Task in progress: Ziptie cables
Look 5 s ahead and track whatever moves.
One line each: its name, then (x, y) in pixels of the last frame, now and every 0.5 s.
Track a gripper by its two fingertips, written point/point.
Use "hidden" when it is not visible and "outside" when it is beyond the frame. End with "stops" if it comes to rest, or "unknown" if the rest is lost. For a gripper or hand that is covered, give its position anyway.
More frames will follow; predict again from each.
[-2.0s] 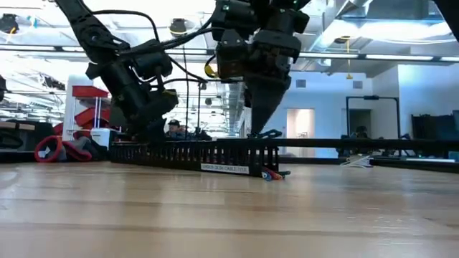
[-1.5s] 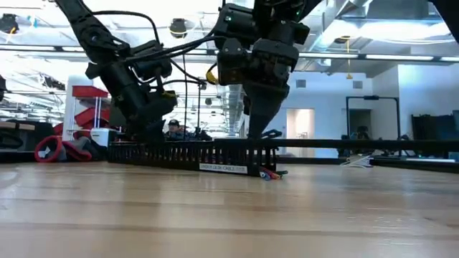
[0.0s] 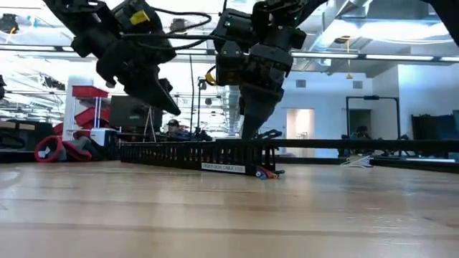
black slotted cable duct: (199, 156) (199, 156) (199, 156) (202, 156) (207, 157) (226, 158) (226, 157) (217, 156) (214, 156) (217, 156) (220, 157)
multicolored cable bundle: (209, 163) (209, 163) (209, 163) (211, 163) (214, 163) (226, 165) (225, 164) (218, 163) (216, 163) (219, 163) (222, 163)
left gripper: (177, 115)/(180, 113) (186, 128)/(192, 123) (194, 141)/(204, 133) (203, 147)/(212, 140) (202, 158)/(209, 152) (207, 157)/(213, 153) (207, 153)/(213, 148) (207, 143)/(212, 139) (168, 133)/(172, 130) (171, 149)/(178, 146) (178, 148)/(184, 145)
right gripper: (246, 143)/(242, 140) (246, 143)/(242, 140) (246, 143)/(242, 140) (245, 143)/(240, 140) (242, 143)/(238, 140) (238, 142)/(233, 140) (235, 142)/(231, 140) (235, 141)/(230, 140) (231, 141)/(227, 139) (222, 139)/(219, 137) (231, 141)/(226, 139)

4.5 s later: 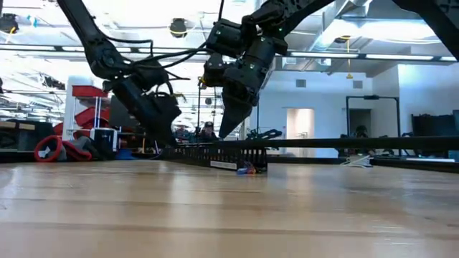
black slotted cable duct: (217, 156) (220, 157) (222, 157) (224, 157) (223, 157) (222, 157) (221, 157) (220, 157) (220, 157) (212, 157) (202, 155)
multicolored cable bundle: (219, 163) (222, 163) (224, 163) (226, 163) (226, 163) (226, 163) (225, 163) (224, 163) (224, 163) (217, 163) (207, 162)
left gripper: (171, 149)/(178, 146) (178, 148)/(184, 145) (185, 146)/(190, 143) (188, 146)/(193, 143) (186, 148)/(191, 145) (183, 149)/(189, 146) (181, 149)/(187, 146) (181, 149)/(186, 146) (179, 150)/(185, 147) (179, 150)/(184, 147) (178, 145)/(183, 143)
right gripper: (222, 139)/(219, 137) (231, 141)/(226, 139) (239, 143)/(234, 141) (243, 142)/(239, 139) (243, 135)/(238, 133) (242, 129)/(237, 127) (306, 106)/(301, 104) outside outside outside (458, 152)/(458, 147)

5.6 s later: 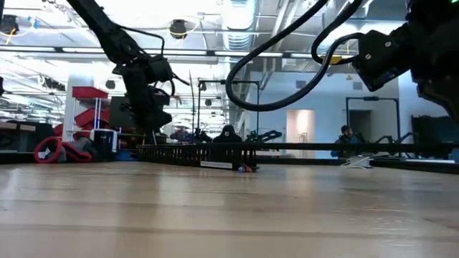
black slotted cable duct: (199, 156) (203, 157) (206, 157) (207, 157) (207, 157) (204, 157) (201, 157) (199, 157) (200, 153) (204, 146) (215, 155)
long black duct cover: (328, 147) (331, 147) (333, 147) (334, 147) (333, 147) (331, 147) (329, 146) (327, 146) (327, 146) (329, 145) (337, 152)
multicolored cable bundle: (205, 163) (210, 163) (214, 163) (215, 163) (214, 163) (211, 163) (207, 163) (204, 163) (205, 160) (209, 153) (222, 162)
left gripper: (149, 138)/(158, 133) (147, 149)/(157, 145) (146, 158)/(156, 154) (146, 158)/(156, 154) (147, 158)/(157, 154) (148, 158)/(157, 154) (150, 158)/(158, 154) (151, 156)/(158, 153) (149, 147)/(156, 144) (152, 137)/(159, 134) (153, 143)/(158, 140)
right gripper: (458, 153)/(458, 148) (458, 155)/(458, 150) (458, 154)/(458, 148) (458, 147)/(457, 140) outside outside outside outside outside outside (458, 166)/(458, 158)

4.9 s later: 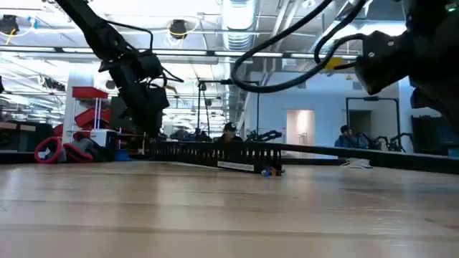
black slotted cable duct: (215, 155) (219, 156) (229, 155) stops
long black duct cover: (337, 152) (339, 151) (344, 150) stops
multicolored cable bundle: (222, 161) (226, 162) (237, 162) (236, 164) (236, 164) (236, 164) (236, 164) (239, 164) (236, 164) stops
left gripper: (153, 142)/(158, 139) (155, 141)/(160, 138) (164, 133)/(168, 130) (174, 130)/(177, 128) (203, 130)/(207, 127) (210, 148)/(216, 143) (211, 154)/(217, 148) (218, 156)/(224, 149) (219, 154)/(227, 148) (214, 165)/(224, 158) (212, 160)/(223, 154)
right gripper: (458, 166)/(458, 158) (458, 164)/(458, 156) (458, 158)/(458, 150) (458, 145)/(450, 140) (425, 145)/(414, 140) outside outside outside outside outside outside

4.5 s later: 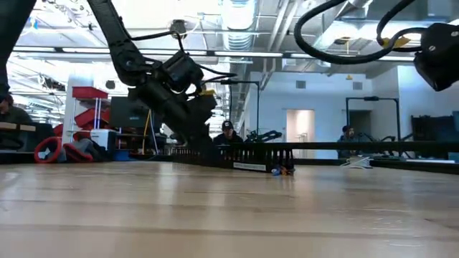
left gripper: (214, 165)/(224, 158) (212, 160)/(223, 154) (209, 155)/(222, 150) (209, 155)/(222, 150) (187, 129)/(192, 126) (166, 135)/(171, 133) (159, 143)/(164, 140) (156, 146)/(161, 143) stops
right gripper: outside outside outside (458, 153)/(450, 148) (458, 142)/(458, 135) (458, 154)/(445, 149) (455, 156)/(430, 150) (441, 157)/(416, 152) (426, 158)/(405, 154) (409, 157)/(394, 151) (321, 129)/(317, 126)

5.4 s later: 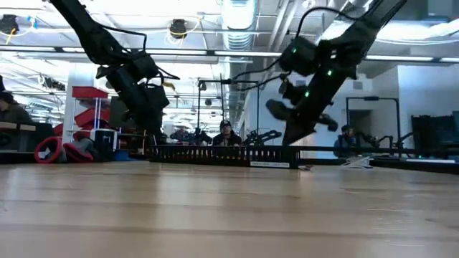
long black duct cover: (351, 150) (346, 149) (339, 148) (339, 148) (340, 148) (341, 148) (341, 148) (346, 149) stops
left gripper: (157, 146)/(162, 143) (153, 145)/(158, 143) (149, 146)/(157, 143) (137, 150)/(156, 145) (139, 158)/(153, 153) (140, 160)/(153, 155) (141, 160)/(154, 155) (143, 160)/(154, 155) (143, 160)/(154, 155) (143, 160)/(154, 155) (149, 152)/(157, 147)
right gripper: (286, 146)/(282, 144) (274, 146)/(270, 144) (256, 143)/(252, 140) (254, 146)/(249, 143) (252, 146)/(248, 144) (249, 147)/(245, 145) (244, 146)/(240, 144) (242, 146)/(238, 144) (246, 147)/(242, 144) stops

